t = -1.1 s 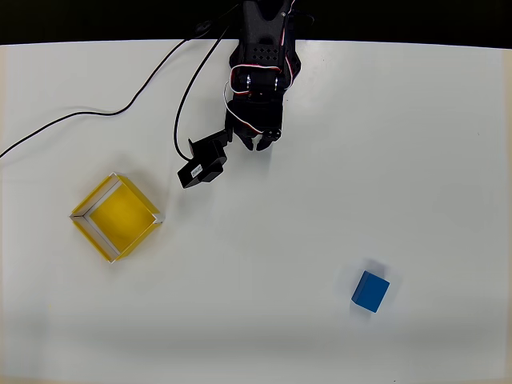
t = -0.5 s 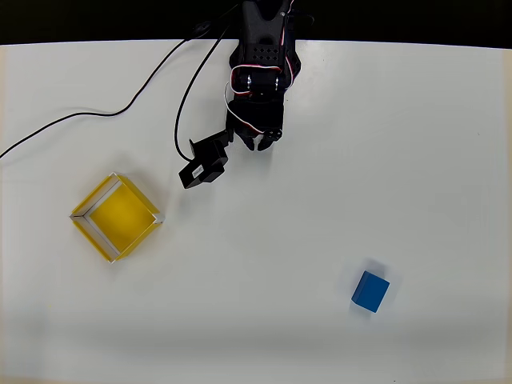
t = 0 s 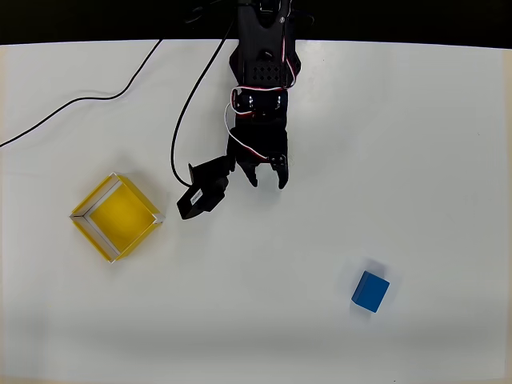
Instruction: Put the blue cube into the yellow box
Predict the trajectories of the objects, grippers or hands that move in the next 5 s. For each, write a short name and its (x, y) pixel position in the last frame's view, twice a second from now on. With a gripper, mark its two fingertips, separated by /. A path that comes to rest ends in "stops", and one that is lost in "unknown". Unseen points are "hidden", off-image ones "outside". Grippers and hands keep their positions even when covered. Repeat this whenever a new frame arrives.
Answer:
blue cube: (370, 291) (370, 291) (370, 291) (370, 291) (370, 291) (368, 291) (366, 291) (364, 292) (332, 295) (261, 273) (183, 246)
gripper: (257, 187)/(275, 189) (284, 258)/(326, 265) (337, 285)/(378, 296) (347, 290)/(384, 306) (355, 289)/(390, 304) (352, 291)/(386, 305) (355, 295)/(377, 303) (353, 293)/(372, 300) (323, 291)/(343, 297) (259, 296)/(281, 304) (171, 246)/(191, 258)

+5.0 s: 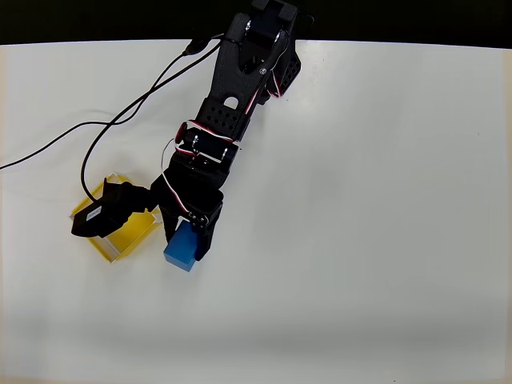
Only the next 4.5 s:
blue cube: (183, 246) (106, 213) (98, 206) (103, 214) (107, 222) (110, 226) stops
gripper: (171, 246)/(191, 258) (94, 211)/(110, 228) (88, 202)/(100, 220) (94, 212)/(110, 232) (90, 220)/(103, 235) (196, 221)/(201, 223) (246, 182)/(251, 182) (249, 160)/(253, 161) (250, 149)/(258, 150) (250, 149)/(260, 150)

